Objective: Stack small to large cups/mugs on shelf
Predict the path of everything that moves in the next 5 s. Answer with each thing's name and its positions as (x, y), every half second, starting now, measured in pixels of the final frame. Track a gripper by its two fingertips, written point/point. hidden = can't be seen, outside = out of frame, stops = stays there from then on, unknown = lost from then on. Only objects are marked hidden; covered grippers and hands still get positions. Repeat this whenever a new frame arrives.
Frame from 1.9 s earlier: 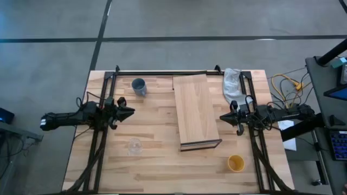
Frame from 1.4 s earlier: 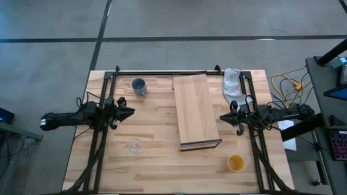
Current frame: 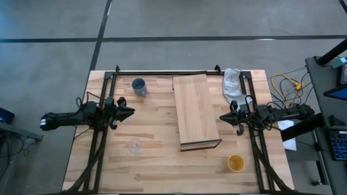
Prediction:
robot's left gripper: (136, 112)/(136, 113) (136, 112)/(136, 113) (133, 109)/(132, 111) (136, 104)/(136, 106) (135, 88)/(135, 91) (139, 86)/(139, 89) (139, 82)/(140, 84) (140, 82)/(141, 84) stops
robot's right gripper: (220, 118)/(220, 117) (222, 116)/(222, 115) (227, 110)/(226, 110) (229, 103)/(229, 103) (238, 103)/(237, 103) (250, 98)/(250, 97) (239, 80)/(239, 79) (239, 63)/(239, 62) (235, 56)/(235, 54) (231, 55)/(231, 53) (232, 61)/(233, 59)

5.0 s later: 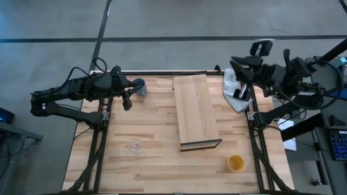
clear plastic cup: (135, 147) (135, 147) (135, 147) (135, 147) (135, 147) (135, 147) (135, 147) (135, 147) (135, 147) (137, 146) (157, 120)
robot's left gripper: (141, 84)/(142, 86) (140, 84)/(141, 86) (140, 84)/(141, 87) (129, 108)/(129, 110) (130, 131)/(130, 134) (135, 139)/(135, 142) (135, 138)/(135, 140) (136, 138)/(136, 141) (138, 139)/(138, 141) (140, 139)/(140, 139) (157, 111)/(157, 111)
robot's right gripper: (232, 61)/(233, 59) (226, 77)/(229, 68) (226, 76)/(227, 68) (213, 90)/(211, 84) (206, 96)/(206, 90) (206, 99)/(205, 92) stops

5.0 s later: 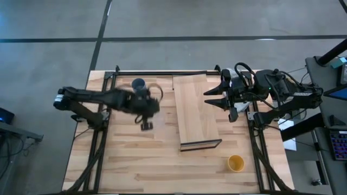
clear plastic cup: (157, 120) (176, 70) (182, 71) (189, 72) (189, 74) (186, 80) (188, 82) (185, 82) stops
robot's left gripper: (157, 111)/(157, 111) (166, 62)/(166, 62) (180, 67)/(180, 67) (180, 66)/(180, 66) (180, 67)/(180, 67) (180, 71)/(180, 71) (185, 73)/(185, 73) (181, 75)/(181, 75) (181, 74)/(181, 74) (183, 76)/(183, 76) (184, 75)/(184, 75)
robot's right gripper: (205, 100)/(204, 94) (204, 87)/(206, 83) (193, 87)/(196, 82) (189, 89)/(191, 86) (193, 86)/(195, 84) (203, 78)/(205, 76) (207, 79)/(209, 77) (208, 82)/(210, 80) (209, 78)/(212, 77) (201, 76)/(202, 75) (201, 79)/(201, 79)

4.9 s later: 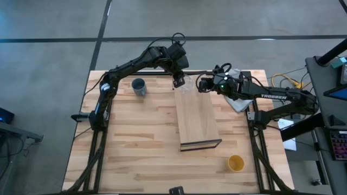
robot's left gripper: (184, 75)/(184, 75) (185, 75)/(185, 75) (186, 76)/(186, 76) (187, 75)/(187, 75) (187, 77)/(188, 78) (191, 74)/(192, 76) (192, 72)/(193, 73) (193, 71)/(193, 73) (192, 70)/(193, 72) (158, 76)/(159, 78) (145, 82)/(147, 83)
robot's right gripper: (202, 79)/(202, 79) (195, 81)/(195, 81) (195, 79)/(195, 79) (195, 84)/(195, 84) (196, 85)/(196, 85) (200, 83)/(200, 83) (207, 77)/(207, 77) (203, 85)/(204, 85) (202, 86)/(204, 86) (202, 91)/(204, 90) (205, 96)/(206, 96)

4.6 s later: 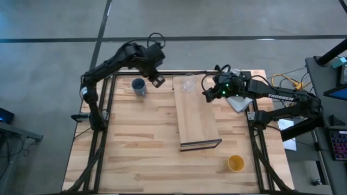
blue-gray mug: (139, 87) (139, 87) (139, 87) (139, 87) (139, 87) (139, 87) (139, 87) (139, 88) (149, 97) (162, 100) (179, 95)
robot's left gripper: (155, 76)/(156, 77) (144, 83)/(145, 84) (144, 81)/(145, 81) (146, 82)/(147, 83) (145, 82)/(146, 82) (144, 82)/(146, 83) (145, 83)/(146, 83) (146, 87)/(146, 87) (153, 100)/(153, 100) (160, 105)/(160, 105) (174, 100)/(174, 100)
robot's right gripper: (203, 93)/(204, 92) (205, 96)/(207, 96) (206, 97)/(208, 97) stops

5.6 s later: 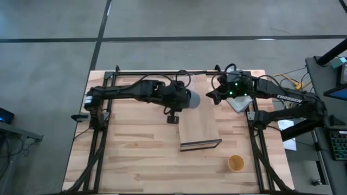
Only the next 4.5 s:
blue-gray mug: (191, 100) (194, 102) (194, 105) (194, 106) (194, 107) (194, 107) (193, 107) (191, 107) stops
robot's left gripper: (187, 106)/(187, 106) (190, 107)/(190, 107) (191, 110)/(191, 110) (192, 111)/(192, 111) (192, 111)/(192, 111) (193, 109)/(193, 109) (196, 105)/(197, 108) (196, 107)/(196, 110) (192, 111)/(192, 114) (193, 107)/(193, 110)
robot's right gripper: (206, 95)/(207, 95) (207, 96)/(207, 96) (203, 99)/(203, 99) (201, 101)/(201, 101) (201, 101)/(201, 101) (201, 102)/(201, 102) (201, 104)/(201, 104) stops

